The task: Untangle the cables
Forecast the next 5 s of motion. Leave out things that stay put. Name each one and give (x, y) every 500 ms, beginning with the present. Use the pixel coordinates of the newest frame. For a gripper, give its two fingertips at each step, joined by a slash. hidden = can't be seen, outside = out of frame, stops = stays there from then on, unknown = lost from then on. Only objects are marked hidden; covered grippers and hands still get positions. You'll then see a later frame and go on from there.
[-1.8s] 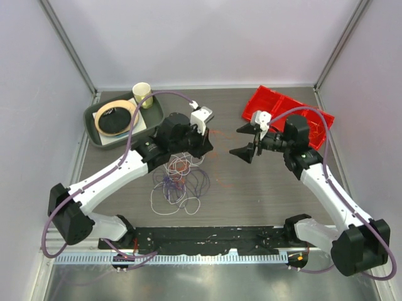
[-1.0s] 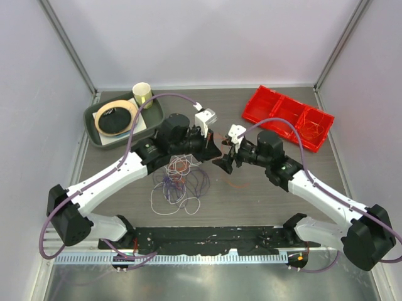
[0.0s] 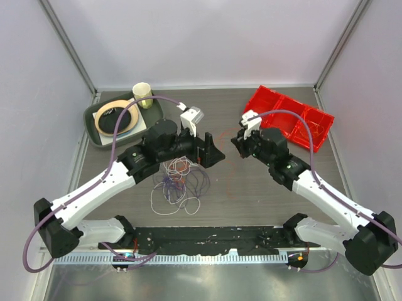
thin orange cable: (230, 157) (276, 92) (302, 93) (312, 107) (322, 107) (316, 114) (313, 123) (308, 128) stops
robot's left gripper: (208, 145)/(224, 155) (178, 152)/(200, 156) (169, 152)/(192, 154) (169, 154)/(191, 155) (169, 154)/(192, 156) (170, 155)/(192, 157) (170, 155)/(192, 157) (170, 155)/(192, 157) (170, 155)/(192, 157) (171, 155)/(193, 157) (165, 158)/(187, 157)
robot's right gripper: (233, 139)/(233, 139) (291, 92)/(291, 92) (326, 83)/(326, 83) (340, 97)/(340, 97) (347, 96)/(347, 96) (338, 109)/(338, 109) (329, 120)/(329, 120) (309, 127)/(309, 127) (309, 130)/(311, 131) (312, 119)/(319, 123) (301, 99)/(321, 107)

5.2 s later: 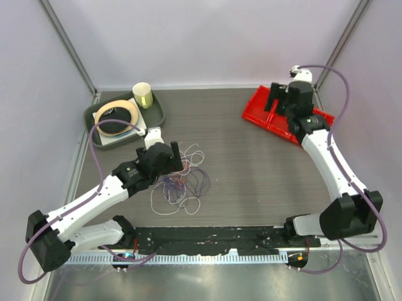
thin purple cable: (193, 182) (192, 182) (191, 182) (200, 167) (225, 158) (261, 151) (299, 125) (288, 95) (304, 61) (314, 43) (309, 62)
thin white cable: (176, 191) (176, 191) (176, 191) (173, 187) (167, 171) (162, 156) (166, 161) stops
thin white cable: (185, 161) (185, 161) (185, 161) (187, 156) (180, 158) (172, 161) stops
thin white cable: (176, 177) (176, 177) (176, 177) (168, 170) (150, 169) (134, 168) (135, 156) stops
thin purple cable: (172, 185) (172, 185) (173, 188) (167, 174) (150, 170) (134, 170) (144, 173) (159, 179) stops
thin orange cable: (181, 174) (181, 174) (181, 175) (178, 162) (165, 162) (152, 167) (152, 168) stops
robot's left gripper: (157, 163)/(180, 160) (160, 183)/(180, 178) (169, 185)/(176, 183) (157, 171)/(158, 171) (132, 155)/(132, 155) (104, 157)/(104, 157) (131, 158)/(141, 151) (142, 160)/(161, 151) (138, 162)/(157, 152) stops
robot's right gripper: (270, 102)/(293, 105) (207, 174)/(224, 169) (200, 189)/(209, 186) (224, 162)/(224, 162) (292, 140)/(292, 140) (326, 133)/(326, 133) (314, 101)/(314, 101) (319, 53)/(319, 53) (332, 20)/(332, 20) (347, 7)/(347, 7) (335, 30)/(335, 30)

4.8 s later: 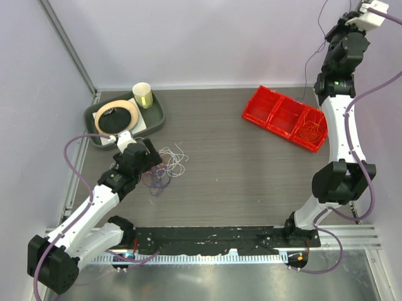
thin purple cable: (316, 46) (297, 87) (293, 105) (287, 118) hidden (287, 118) stops
thin white cable: (169, 161) (169, 161) (169, 161) (169, 161) (169, 161) (169, 161) (169, 161) (173, 159) (205, 143) (227, 133) (223, 138)
thin white cable: (173, 162) (173, 162) (173, 162) (173, 162) (173, 162) (173, 162) (173, 162) (176, 163) (191, 160) (203, 157) (204, 156)
thin white cable: (135, 154) (135, 154) (135, 154) (135, 154) (135, 154) (135, 154) (135, 154) (130, 158) (132, 158) (132, 158) (128, 160)
thin purple cable: (159, 179) (159, 179) (159, 179) (159, 179) (159, 179) (159, 179) (159, 179) (157, 180) (146, 177) (139, 176) (146, 180)
robot's left gripper: (137, 163)/(157, 153) (137, 164)/(156, 154) (137, 165)/(156, 155) (136, 169)/(156, 159) (134, 170)/(154, 159) (130, 175)/(149, 163) (136, 177)/(154, 164) (157, 174)/(161, 171) (151, 166)/(151, 166) (129, 154)/(129, 154) (149, 159)/(167, 149)
robot's right gripper: (346, 15)/(346, 15) (320, 58)/(320, 58) (310, 88)/(310, 88) (300, 107)/(300, 107) (292, 109)/(294, 110) (294, 89)/(312, 99) (212, 124)/(229, 123) (164, 160)/(178, 156) (189, 156)/(189, 156) (263, 127)/(263, 127) (258, 124)/(258, 124)

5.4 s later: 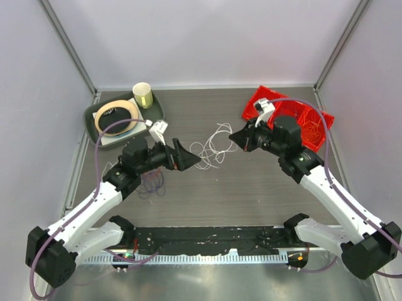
thin white cable: (220, 142) (214, 149) (212, 146) (198, 149) (199, 152) (204, 152) (206, 150) (207, 152) (212, 148) (239, 122) (260, 84)
robot's left gripper: (187, 156)/(200, 158) (204, 149)/(209, 149) (199, 143)/(199, 143) (183, 144)/(183, 144) (191, 148)/(191, 148) (187, 148)/(196, 147) (180, 147)/(198, 151) (188, 139)/(206, 143) (170, 127)/(170, 127) (167, 134)/(189, 132) (165, 143)/(187, 141)
robot's right gripper: (231, 136)/(231, 136) (224, 143)/(224, 143) (231, 141)/(231, 141) (238, 139)/(243, 138) (221, 156)/(229, 149) (215, 149)/(215, 149) (215, 136)/(215, 136) (215, 138)/(215, 138) (231, 129)/(231, 129) (258, 89)/(258, 89) (284, 39)/(284, 39)

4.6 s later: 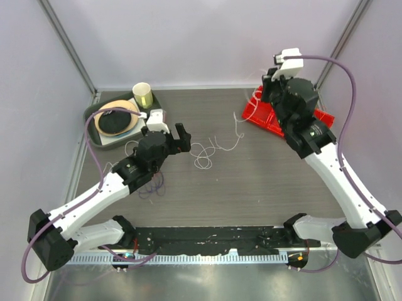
thin white cable: (246, 115) (264, 76) (278, 47) (260, 91) (270, 79) (264, 98) (263, 105) stops
thin white cable: (205, 154) (205, 154) (205, 154) (205, 154) (205, 154) (205, 154) (205, 154) (205, 154) (205, 154) (204, 155) (197, 157)
robot's left gripper: (167, 136)/(189, 134) (165, 145)/(187, 142) (174, 150)/(196, 149) (174, 152)/(196, 150) (173, 154)/(195, 152) (171, 159)/(193, 157) (168, 162)/(190, 160) (164, 161)/(186, 158) (151, 166)/(173, 159) (145, 175)/(166, 169) (144, 176)/(165, 169)
robot's right gripper: (265, 76)/(265, 76) (291, 28)/(291, 28) (303, 5)/(303, 5) (289, 47)/(289, 47) (299, 31)/(299, 31) (280, 67)/(280, 67) (272, 90)/(272, 90) (258, 88)/(274, 87) (207, 122)/(224, 113) (203, 153)/(218, 147) (203, 154)/(204, 154)

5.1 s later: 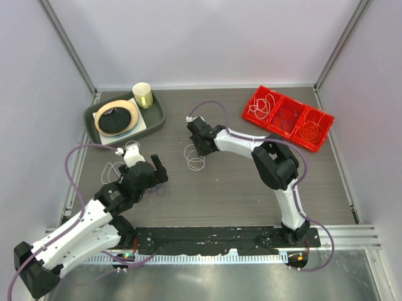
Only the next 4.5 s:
thin white cable: (195, 157) (215, 117) (253, 108) (260, 107) stops
thin white cable: (124, 161) (124, 161) (124, 161) (124, 163) (137, 154) (187, 168) (199, 171) stops
thin purple cable: (151, 184) (151, 184) (151, 184) (150, 182) (178, 169) (208, 177) (213, 177) stops
thin orange cable: hidden hidden (151, 174) (147, 175) (178, 156) (215, 165) (221, 165) (221, 161) (222, 157) (227, 139)
robot's left gripper: (143, 175)/(164, 169) (140, 176)/(161, 168) (131, 178)/(150, 165) (141, 171)/(155, 161) (170, 156)/(171, 155) (213, 162)/(213, 162) (215, 159)/(215, 160) (209, 157)/(210, 157) (190, 167)/(207, 173) (193, 163)/(211, 169)
robot's right gripper: (204, 154)/(204, 154) (226, 117)/(226, 117) (270, 87)/(270, 87) (266, 98)/(282, 97) (248, 110)/(269, 112) (228, 149)/(241, 142) (223, 164)/(231, 155) (224, 162)/(224, 162) (227, 151)/(227, 151) (228, 136)/(228, 136)

